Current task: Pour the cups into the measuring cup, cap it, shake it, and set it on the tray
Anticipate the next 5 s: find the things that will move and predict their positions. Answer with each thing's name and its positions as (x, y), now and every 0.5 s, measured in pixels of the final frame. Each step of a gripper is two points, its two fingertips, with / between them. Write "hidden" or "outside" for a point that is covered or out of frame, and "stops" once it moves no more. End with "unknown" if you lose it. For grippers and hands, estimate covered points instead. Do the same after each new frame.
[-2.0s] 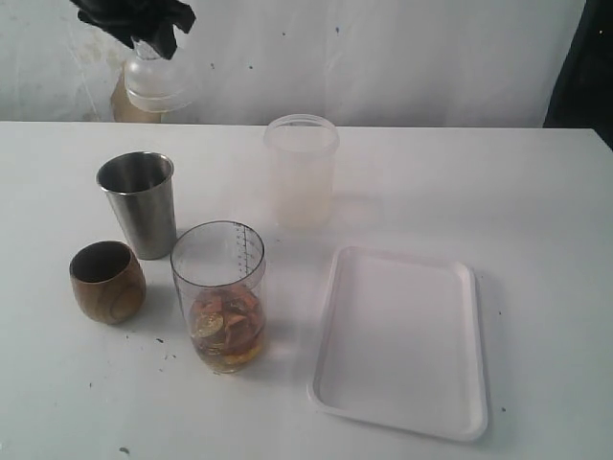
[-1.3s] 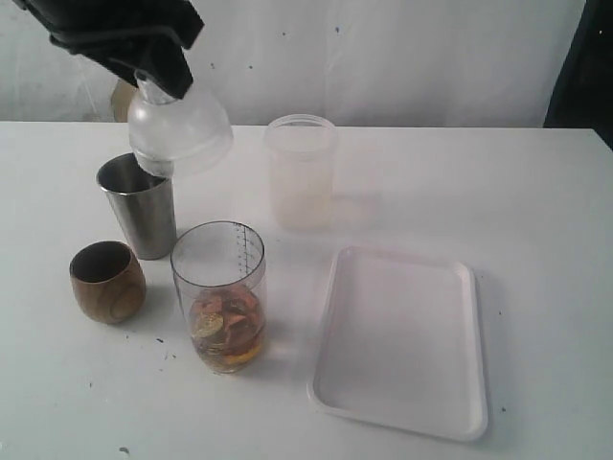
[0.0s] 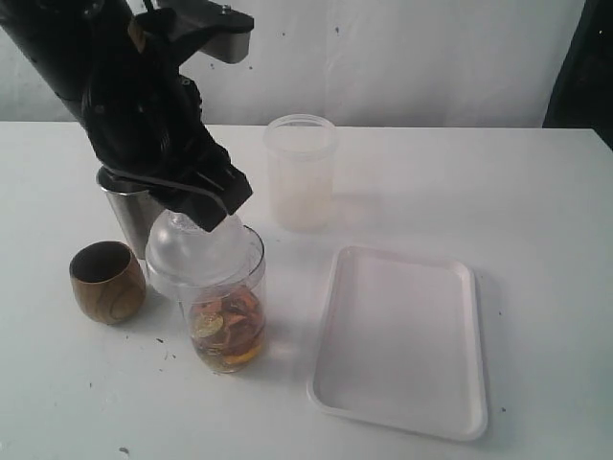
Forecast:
clear domed shaker lid: (198, 252) (213, 235) (216, 239) (218, 242) (218, 242) (218, 242) (218, 242) (218, 242) (218, 242) (218, 242) (216, 238)
robot's left gripper: (182, 193)/(218, 218) (195, 182)/(232, 205) (201, 198)/(236, 221) (200, 222)/(236, 245) (203, 234)/(238, 256) (198, 231)/(237, 255) (171, 225)/(250, 272) (148, 139)/(242, 180) (104, 239)/(190, 277) (139, 270)/(212, 344) (148, 272)/(225, 328)

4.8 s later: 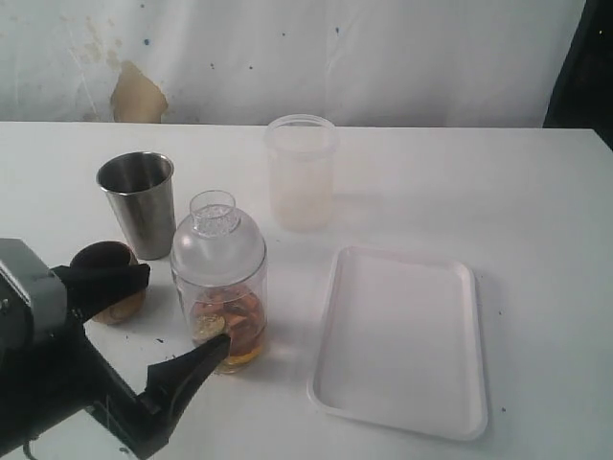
clear domed shaker lid: (218, 242) (211, 231) (204, 219) (196, 205) (183, 182) (170, 158) (166, 139) (170, 139) (181, 73) (189, 4) hidden
clear measuring cup: (220, 296) (212, 288) (205, 280) (197, 272) (191, 262) (185, 252) (177, 244) (174, 244) (164, 162) (153, 79) hidden
robot's left gripper: (149, 274)/(224, 341) (182, 259)/(258, 306) (219, 255)/(292, 294) (159, 212)/(235, 240) (203, 212)/(272, 256) (216, 215)/(283, 266) (245, 200)/(309, 258) (223, 204)/(288, 266) (193, 114)/(269, 144) outside/(216, 58) (199, 25)/(227, 97)

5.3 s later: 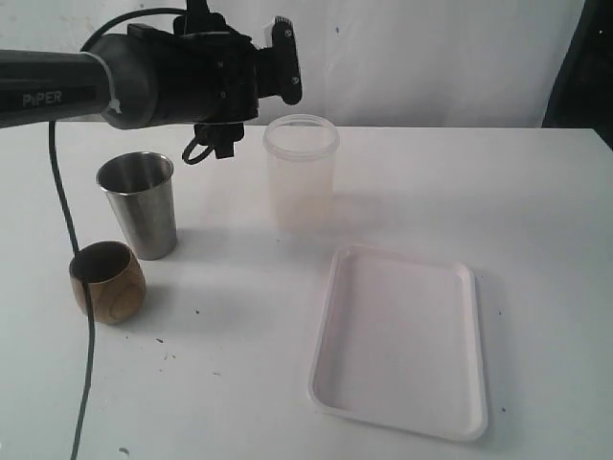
clear domed shaker lid: hidden hidden (242, 87) (243, 80) (242, 72) (238, 68) (235, 66) (241, 64) (253, 60) (262, 61) (261, 55)
clear measuring cup: hidden (156, 79) (158, 68) (157, 50) (161, 36) (156, 29) (156, 22) (163, 19) (176, 14) (186, 15) (177, 16)
robot's left gripper: (203, 46)/(217, 116) (198, 41)/(200, 112) (202, 42)/(193, 110) (199, 27)/(186, 96) (214, 9)/(193, 77) (203, 3)/(178, 71) (209, 6)/(173, 67) (212, 5)/(175, 67) outside/(192, 58) outside/(200, 60) outside/(201, 61)

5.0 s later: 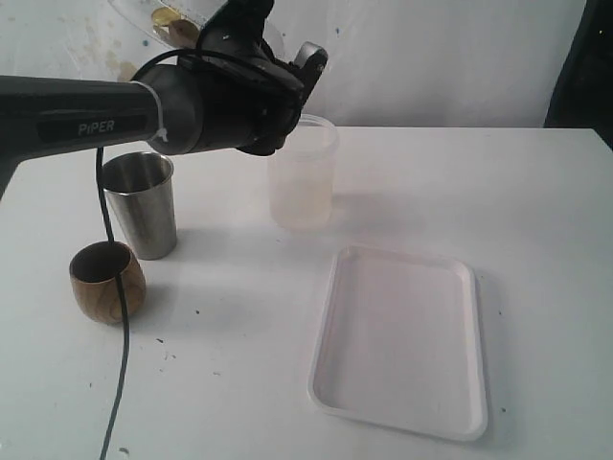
clear domed shaker lid: (261, 55) (237, 36) hidden hidden hidden (279, 51) (333, 129) (375, 181) (409, 213) (431, 236) (431, 237)
clear measuring cup: (177, 16) (166, 64) (193, 59) (202, 48) (213, 81) (299, 147) (341, 214) (375, 255) (404, 278) (423, 295) (424, 297)
robot's left gripper: outside/(201, 61) (206, 30)/(212, 104) (151, 7)/(224, 25) (171, 1)/outside outside (318, 88)/(360, 144) (336, 170)/(370, 224) (388, 207)/(429, 274) (424, 238)/(467, 298) (420, 243)/(466, 301) (408, 240)/(461, 309)

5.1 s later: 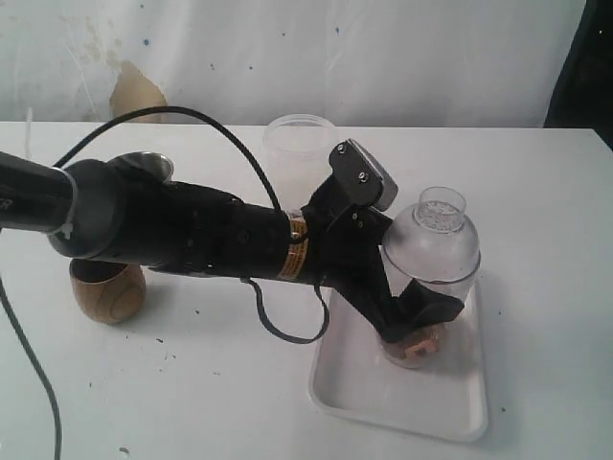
robot's left gripper: (405, 238)/(457, 309) (333, 231)/(388, 288) (200, 211)/(221, 216) (41, 147)/(41, 147) outside outside outside outside stops

